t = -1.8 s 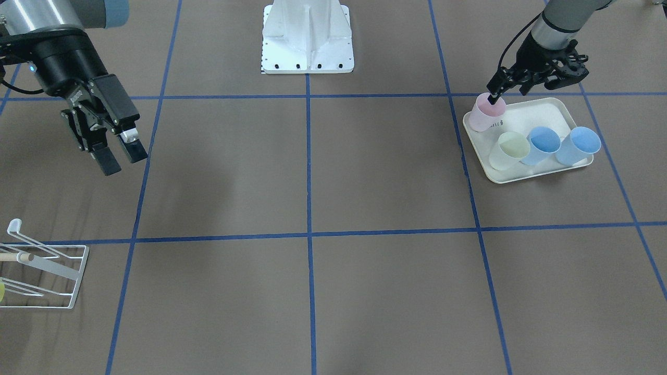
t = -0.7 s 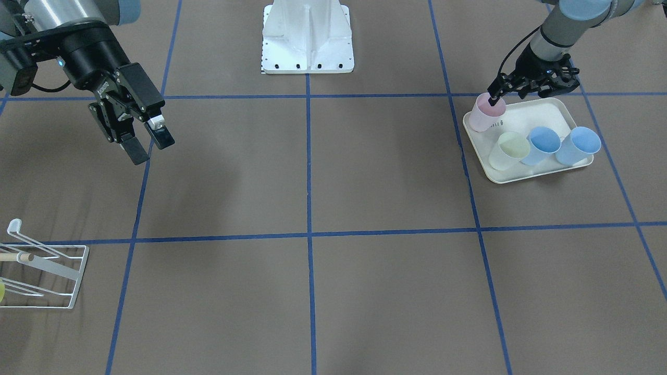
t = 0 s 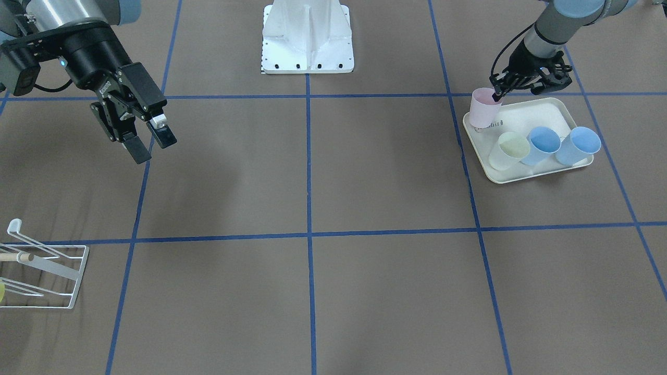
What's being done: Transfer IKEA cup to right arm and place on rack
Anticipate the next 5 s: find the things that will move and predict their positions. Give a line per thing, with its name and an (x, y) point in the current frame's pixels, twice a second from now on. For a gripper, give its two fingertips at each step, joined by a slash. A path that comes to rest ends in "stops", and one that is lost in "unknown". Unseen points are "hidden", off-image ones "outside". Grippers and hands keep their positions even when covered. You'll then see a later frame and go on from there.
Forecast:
pink cup: (484, 107) (492, 109) (500, 110) (469, 127) (429, 128) (384, 110) (339, 91) (321, 85) (309, 81) (296, 75) (249, 103)
robot's left gripper: (497, 100)/(494, 101) (523, 84)/(522, 84) (514, 94)/(514, 94) (481, 118)/(480, 119) (428, 111)/(428, 111) (356, 83)/(357, 82) (337, 81)/(337, 81) (320, 77)/(320, 77) (302, 68)/(302, 67) (290, 67)/(291, 64) (305, 75)/(310, 57)
robot's right gripper: (171, 147)/(147, 162) (182, 140)/(159, 157) (217, 121)/(200, 141) (253, 113)/(244, 132) (275, 99)/(271, 119) (283, 94)/(280, 113) (293, 90)/(288, 108) (297, 88)/(292, 106) (299, 88)/(293, 106) (299, 92)/(295, 106) (280, 113)/(277, 126)

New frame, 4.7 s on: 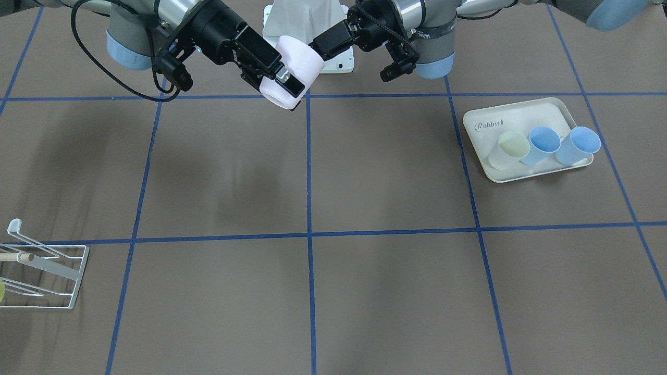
pink cup: (291, 73) (216, 126) (141, 180) hidden hidden hidden hidden hidden hidden (17, 295) (15, 294)
robot's left gripper: (293, 72)/(295, 64) (315, 80)/(319, 61) (368, 119)/(360, 98) (440, 143)/(414, 134) (526, 144)/(493, 142) (572, 135)/(538, 134) (577, 134)/(543, 133) stops
robot's right gripper: (296, 99)/(293, 111) (250, 134)/(245, 149) (151, 200)/(135, 211) (31, 259)/(1, 255) outside outside outside outside outside outside outside

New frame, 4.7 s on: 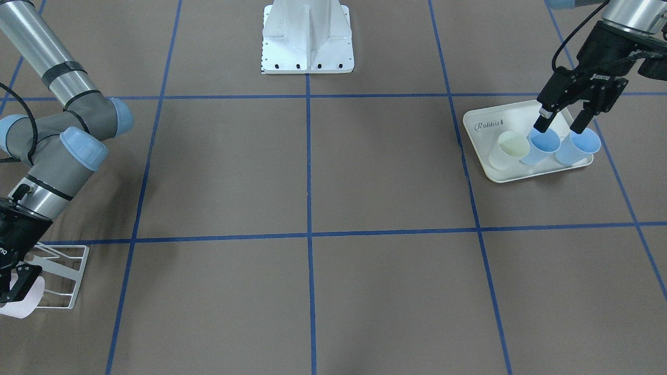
light blue cup: (577, 146) (577, 146) (577, 146) (577, 146) (577, 146) (577, 146) (577, 146) (577, 145) (577, 142) (592, 144) (624, 150)
robot's left gripper: (575, 131)/(541, 129) (580, 128)/(547, 126) (615, 121)/(578, 123) (645, 120)/(605, 122) (644, 130)/(608, 131) (641, 139)/(609, 142) (629, 138)/(597, 140) (615, 137)/(584, 138) (597, 140)/(585, 140) (600, 138)/(598, 138) (654, 141)/(652, 141)
robot's right gripper: outside outside outside (29, 214)/outside (113, 169)/(92, 181) (145, 156)/(128, 169) (156, 155)/(138, 167) (159, 156)/(140, 168) (162, 155)/(142, 167) (181, 150)/(162, 165) (193, 149)/(174, 165)

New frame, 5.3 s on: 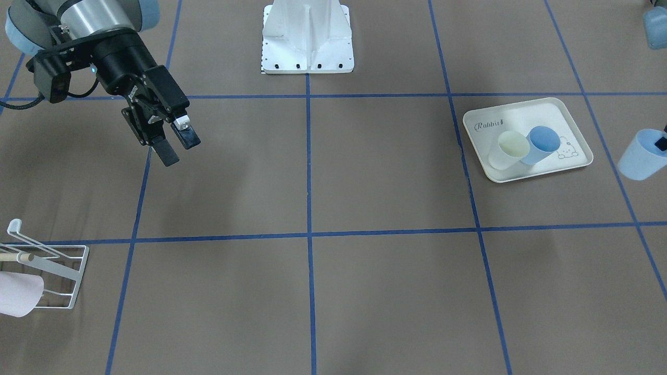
light blue cup: (644, 154) (568, 155) (491, 155) (414, 135) (336, 105) (297, 89) (286, 85) (275, 81) (261, 89) (246, 98) (144, 168)
robot's left gripper: outside (605, 179)/(605, 180) (494, 159)/(494, 160) (388, 111)/(389, 111) (321, 93)/(322, 93) (298, 91)/(299, 90) (290, 88)/(291, 87) (278, 80)/(278, 79) (268, 82)/(269, 82) (270, 84)/(278, 71) (292, 102)/(294, 81)
robot's right gripper: (198, 142)/(181, 160) (210, 126)/(200, 146) (230, 105)/(224, 128) (250, 91)/(245, 116) (262, 81)/(258, 107) (267, 80)/(262, 105) (269, 80)/(264, 105) (271, 80)/(266, 105) (273, 84)/(269, 103) (248, 104)/(246, 124) (162, 181)/(152, 197)

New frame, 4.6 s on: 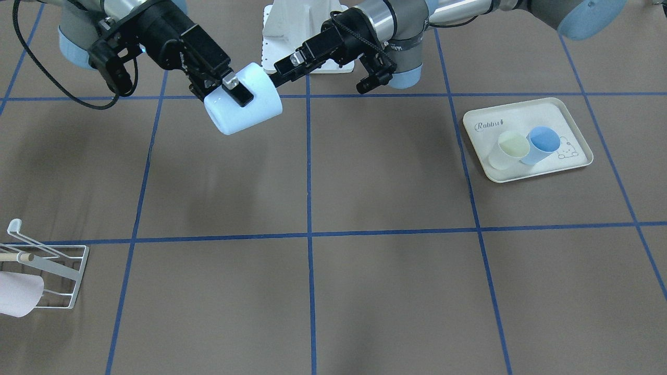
light blue cup: (244, 99) (127, 180) hidden hidden hidden hidden hidden hidden hidden hidden hidden
robot's left gripper: (272, 85)/(280, 71) (298, 107)/(298, 85) (370, 136)/(354, 119) (439, 144)/(413, 138) (495, 148)/(467, 146) (502, 148)/(473, 146) (507, 147)/(478, 145) (509, 147)/(481, 145) (511, 146)/(483, 144) (513, 145)/(485, 143) (558, 138)/(529, 136)
robot's right gripper: (241, 112)/(237, 131) (145, 192)/(134, 206) (23, 243)/outside outside outside outside outside outside outside outside outside

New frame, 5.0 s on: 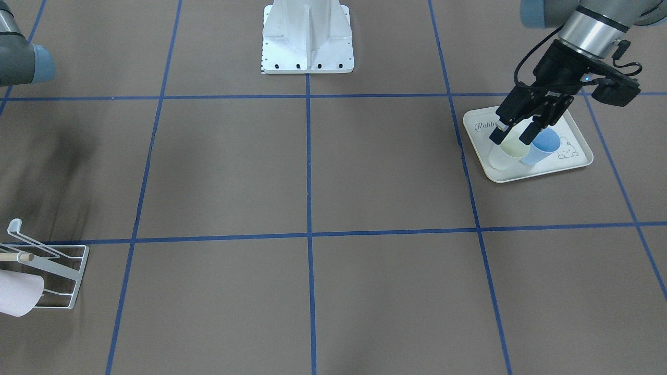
blue cup: (540, 145) (540, 145) (540, 145) (540, 145) (540, 145) (554, 145) (571, 146) (557, 163) (535, 185) (506, 197) (434, 159)
robot's left gripper: (559, 137)/(530, 136) (591, 124)/(560, 126) (595, 128)/(564, 133) (579, 130)/(549, 135) (570, 132)/(541, 137) (558, 139)/(545, 141) (572, 140)/(571, 141) (629, 152)/(628, 152) (595, 192)/(595, 193) (470, 174)/(470, 174) (396, 143)/(396, 143)
robot's right gripper: outside outside (37, 180)/(21, 193) (93, 164)/(89, 179) (112, 162)/(108, 177) (114, 162)/(110, 177) (115, 162)/(111, 177) (127, 161)/(121, 175) (147, 156)/(139, 171) (184, 142)/(179, 158) (245, 127)/(238, 145)

